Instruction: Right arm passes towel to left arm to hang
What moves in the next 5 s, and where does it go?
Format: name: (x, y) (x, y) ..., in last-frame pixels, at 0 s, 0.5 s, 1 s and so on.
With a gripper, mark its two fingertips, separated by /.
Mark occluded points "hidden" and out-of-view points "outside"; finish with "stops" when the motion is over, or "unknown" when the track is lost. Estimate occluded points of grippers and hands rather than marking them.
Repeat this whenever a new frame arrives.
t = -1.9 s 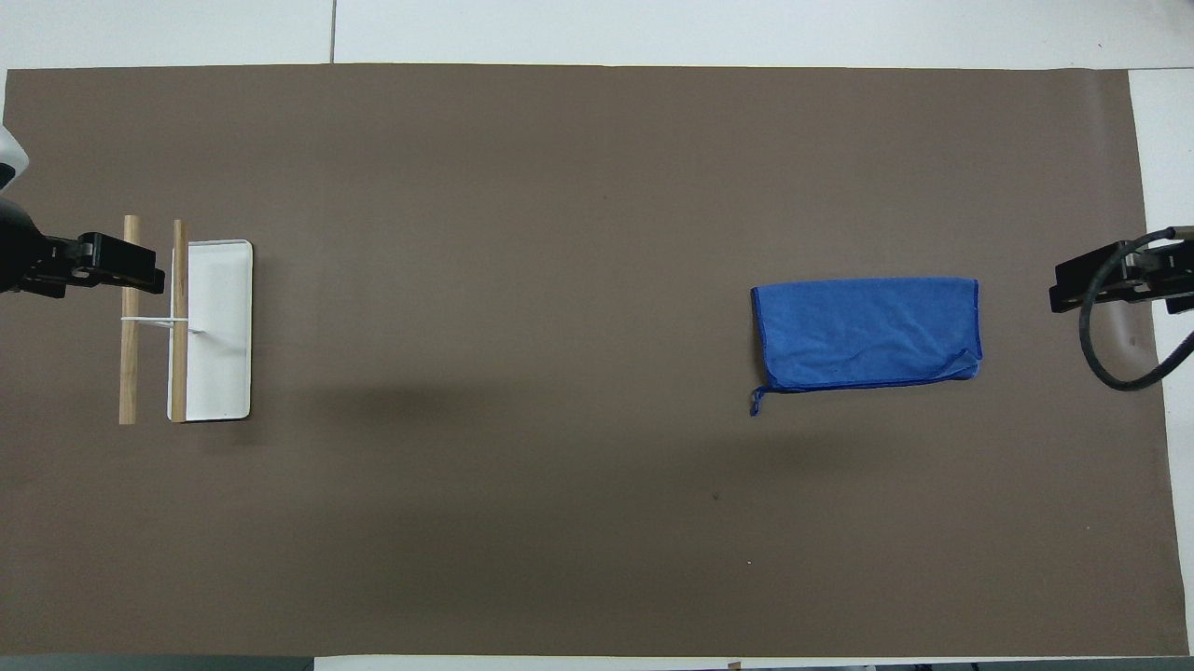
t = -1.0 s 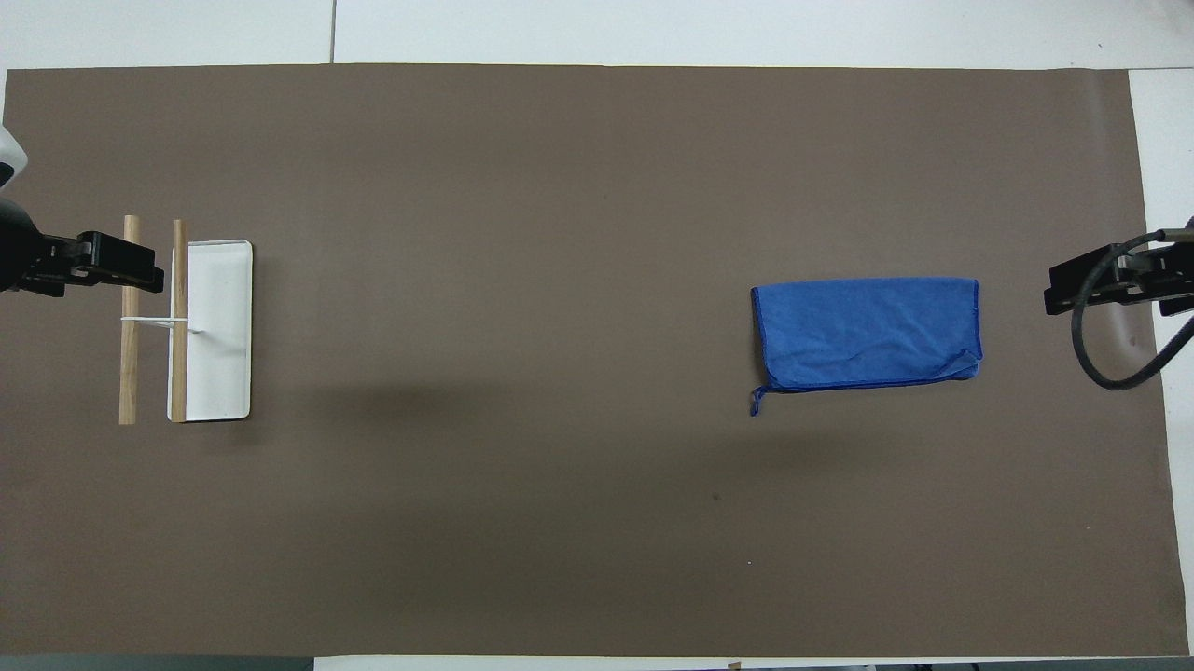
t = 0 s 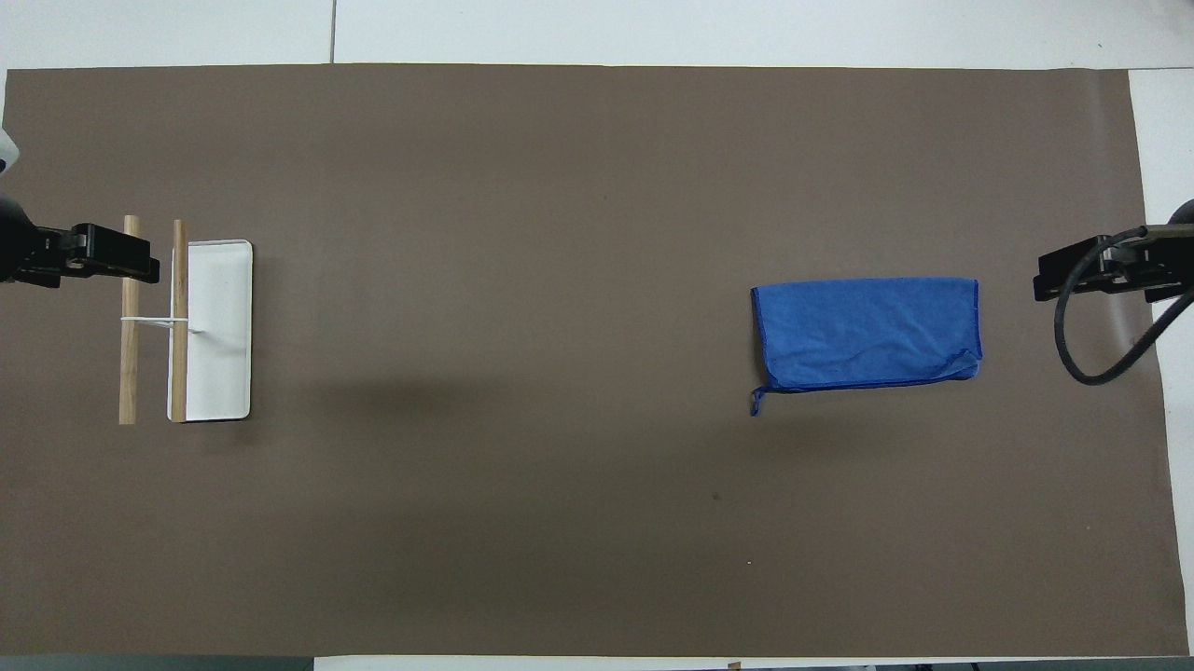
blue towel: (866, 334) (866, 334) (866, 334) (866, 334) (866, 334) (866, 327) (863, 295) (801, 256) (641, 262) (497, 273) (412, 297)
left gripper: (160, 268)/(157, 280) (160, 268)/(157, 280) (159, 264)/(155, 276) (159, 263)/(155, 276) (157, 260)/(153, 273) (157, 259)/(153, 272) (157, 259)/(153, 272) (163, 260)/(150, 274) (194, 264)/(135, 282) (258, 268)/(176, 304) (351, 275)/(283, 342)
right gripper: (1034, 281)/(1037, 298) (939, 279)/(944, 295) (885, 307)/(890, 322) (869, 318)/(877, 331) (868, 328)/(893, 336) (880, 318)/(887, 324) (888, 264)/(892, 272) (814, 219)/(816, 228) (653, 216)/(653, 224) (508, 222)/(508, 230) (422, 250)/(422, 257)

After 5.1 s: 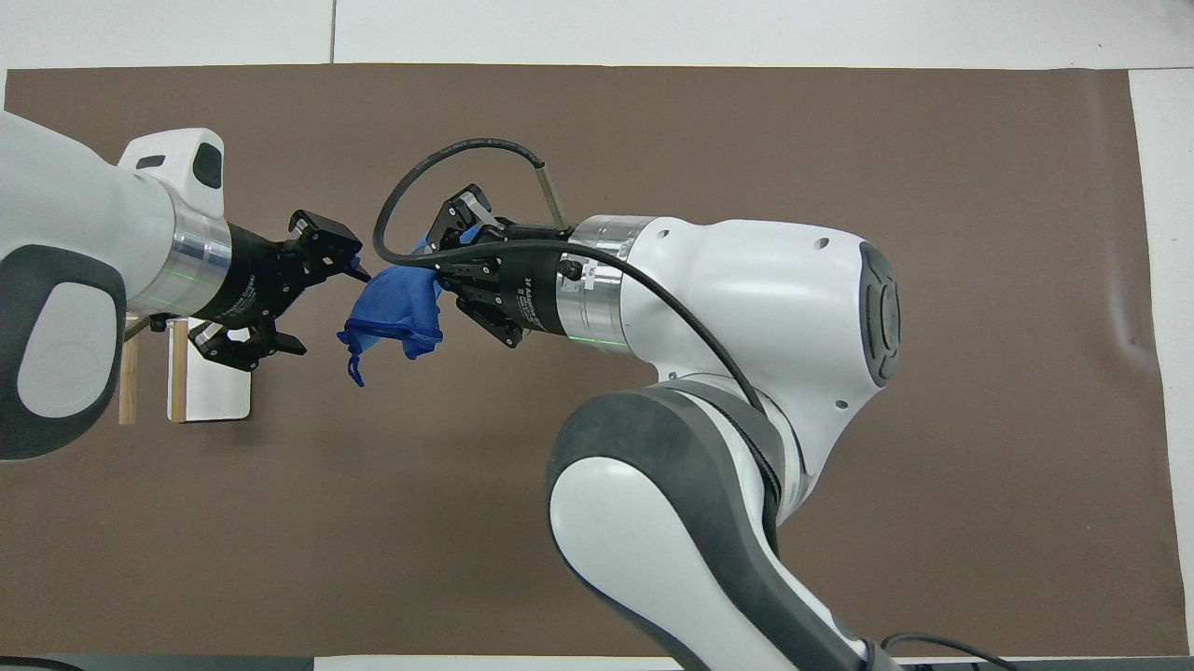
blue towel: (401, 304) (405, 302) (401, 307) (405, 304) (406, 305) (403, 304) (397, 310) (389, 329) (327, 299) (226, 284) (164, 303)
left gripper: (369, 278)/(306, 350) (366, 292)/(340, 385) (368, 272)/(364, 366) (374, 280)/(367, 335) (371, 291)/(369, 299) (371, 282)/(369, 288) (365, 277)/(363, 283) (352, 276)/(348, 283) (262, 231)/(260, 236) (158, 218)/(156, 223) (68, 240)/(66, 246)
right gripper: (410, 259)/(410, 267) (412, 256)/(412, 263) (407, 265)/(407, 272) (407, 265)/(407, 273) (409, 267)/(409, 274) (409, 267)/(409, 274) (424, 247)/(423, 260) (471, 188)/(466, 215) (646, 181)/(669, 191) (798, 189)/(809, 210) (938, 205)/(940, 234)

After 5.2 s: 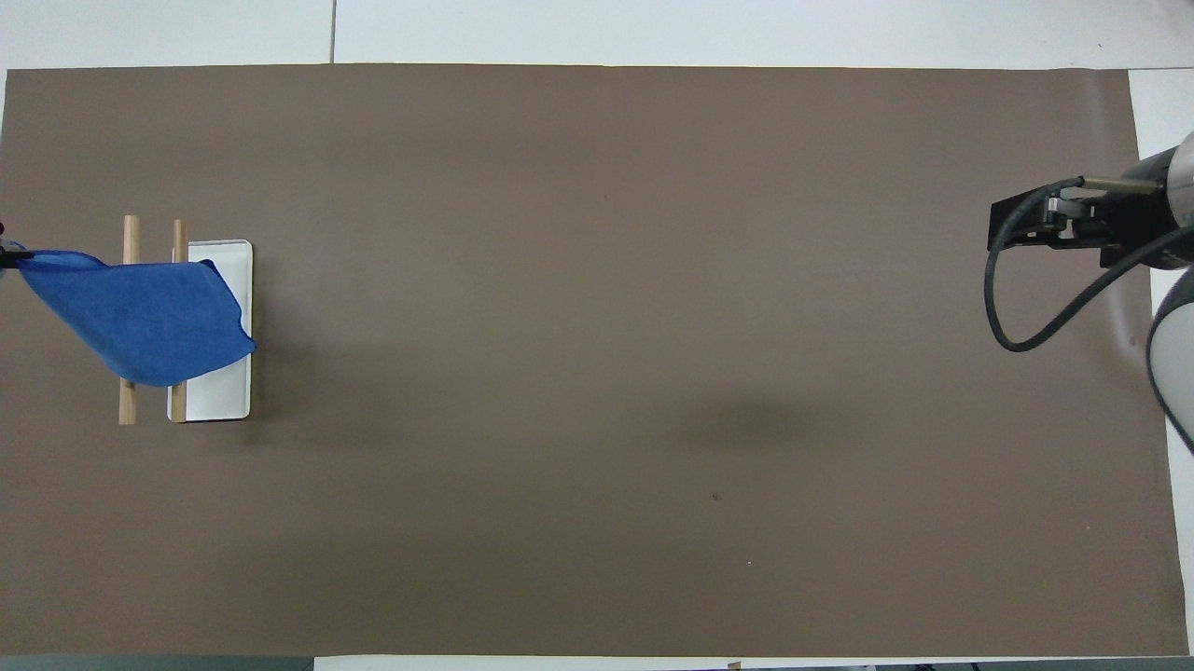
blue towel: (146, 315) (127, 294) (146, 291) (162, 295) (177, 302) stops
left gripper: (35, 254)/(34, 259) outside (20, 211)/(18, 216) (30, 200)/(26, 231) (25, 177)/(12, 255) (68, 174)/(30, 254) (155, 192)/(88, 251) (197, 231)/(111, 267) (207, 267)/(116, 290) (215, 279)/(129, 297) (213, 281)/(132, 295)
right gripper: (991, 213)/(989, 244) (1048, 242)/(1045, 278) stops

